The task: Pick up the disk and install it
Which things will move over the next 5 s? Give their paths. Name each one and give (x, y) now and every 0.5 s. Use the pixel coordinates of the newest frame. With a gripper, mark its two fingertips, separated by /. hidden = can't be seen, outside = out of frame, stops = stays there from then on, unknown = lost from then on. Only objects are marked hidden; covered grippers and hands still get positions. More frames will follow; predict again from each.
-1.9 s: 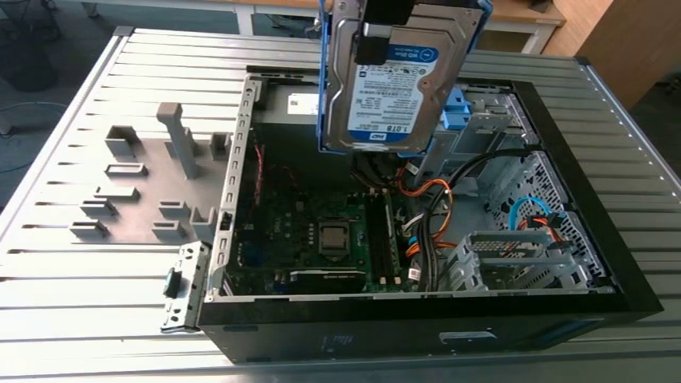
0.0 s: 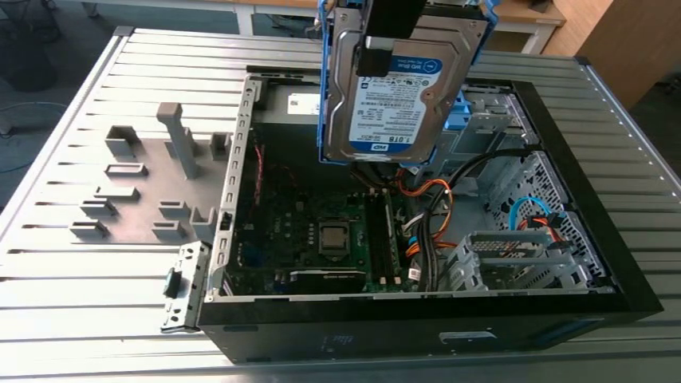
hard disk in blue caddy: (396, 85) (396, 88) (396, 91) (400, 96) (408, 102) (422, 106) (432, 113) (444, 120) (463, 126) (478, 132) (493, 140)
gripper: (367, 50)/(369, 71) (366, 52)/(368, 73) (366, 56)/(368, 78) (368, 64)/(369, 86) (377, 70)/(379, 93) (391, 74)/(395, 97) (401, 81)/(406, 105) (412, 90)/(416, 115) (430, 97)/(436, 121) (449, 103)/(456, 128) (466, 111)/(474, 137)

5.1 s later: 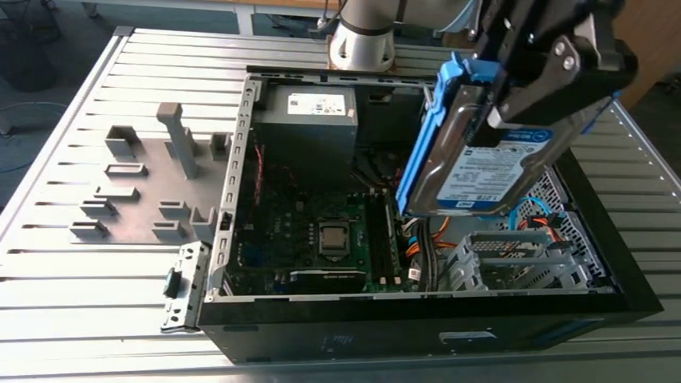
hard disk in blue caddy: (496, 141) (506, 153) (516, 165) (526, 176) (539, 183) (552, 189) (562, 197) (567, 205) (569, 213) (571, 219) (572, 222)
gripper: (469, 114)/(477, 139) (480, 129)/(490, 156) (493, 140)/(504, 169) (508, 150)/(519, 179) (526, 155)/(538, 184) (545, 160)/(558, 189) (560, 168)/(574, 197) (563, 179)/(578, 208) (567, 188)/(581, 217) (568, 195)/(582, 224) (572, 196)/(586, 225)

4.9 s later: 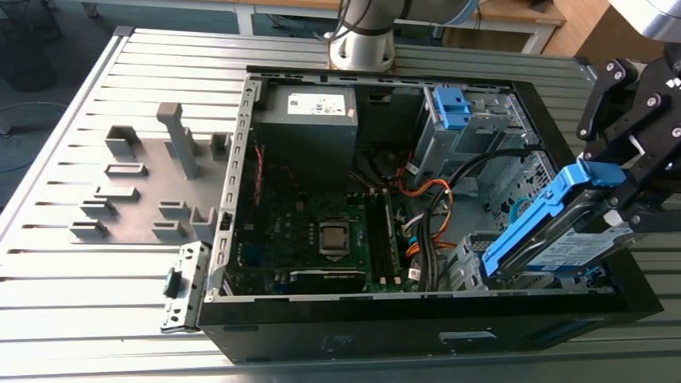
hard disk in blue caddy: (572, 222) (571, 218) (569, 214) (565, 209) (561, 203) (556, 196) stops
gripper: (572, 197)/(586, 225) (570, 193)/(584, 221) (567, 188)/(581, 215) (564, 184)/(578, 211) (558, 176)/(571, 202) (554, 169)/(567, 194) (553, 168)/(566, 193) (553, 168)/(566, 193) (553, 168)/(566, 193) (552, 170)/(565, 194) (549, 173)/(561, 198)

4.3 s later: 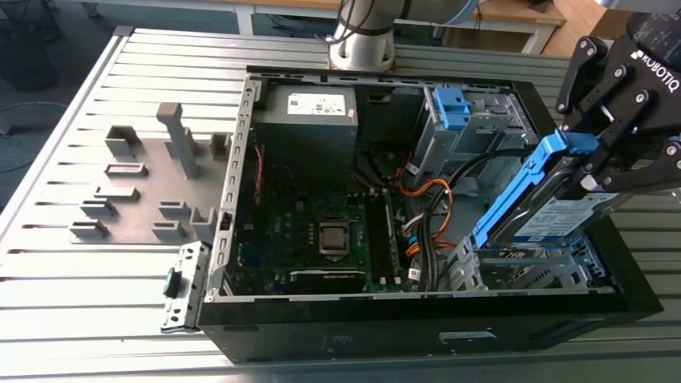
hard disk in blue caddy: (555, 195) (553, 196) (550, 197) (547, 198) (546, 200) (545, 201) (545, 203) (544, 204) (543, 206) (540, 209) (537, 212)
gripper: (553, 168)/(566, 193) (550, 172)/(562, 197) (547, 175)/(559, 200) (543, 176)/(555, 200) (541, 173)/(553, 198) (541, 174)/(553, 199) (542, 177)/(554, 202) (539, 180)/(551, 205) (538, 182)/(549, 207) (535, 185)/(546, 210) (530, 191)/(541, 215)

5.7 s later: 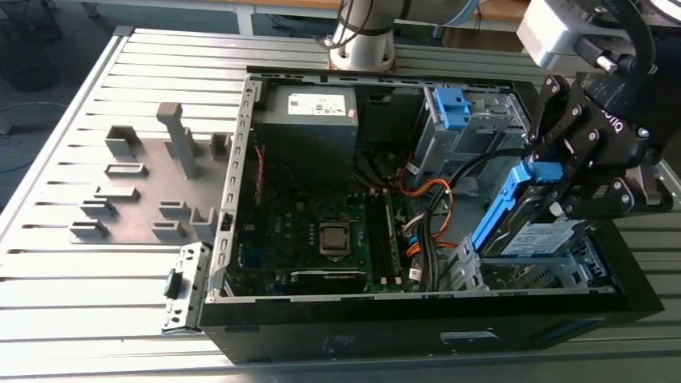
hard disk in blue caddy: (534, 215) (527, 225) (520, 235) (513, 245) (506, 256) stops
gripper: (528, 193)/(539, 217) (528, 193)/(539, 218) (528, 192)/(540, 219) (532, 203)/(534, 208) (533, 205)/(533, 206) (533, 205)/(533, 206) (532, 210)/(532, 210) (547, 214)/(547, 215) (549, 220)/(549, 221) (550, 227)/(550, 227) (560, 230)/(560, 230)

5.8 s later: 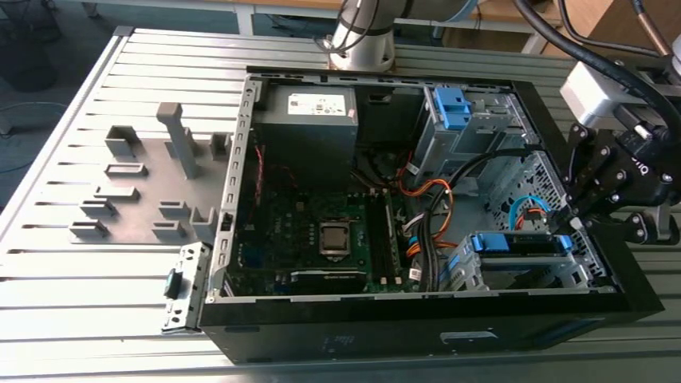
gripper: (561, 230)/(561, 230) (561, 230)/(561, 230) (557, 222)/(565, 238) (556, 219)/(566, 241) (562, 222)/(572, 244) (565, 221)/(575, 242) (561, 217)/(571, 238) (557, 216)/(567, 236) stops

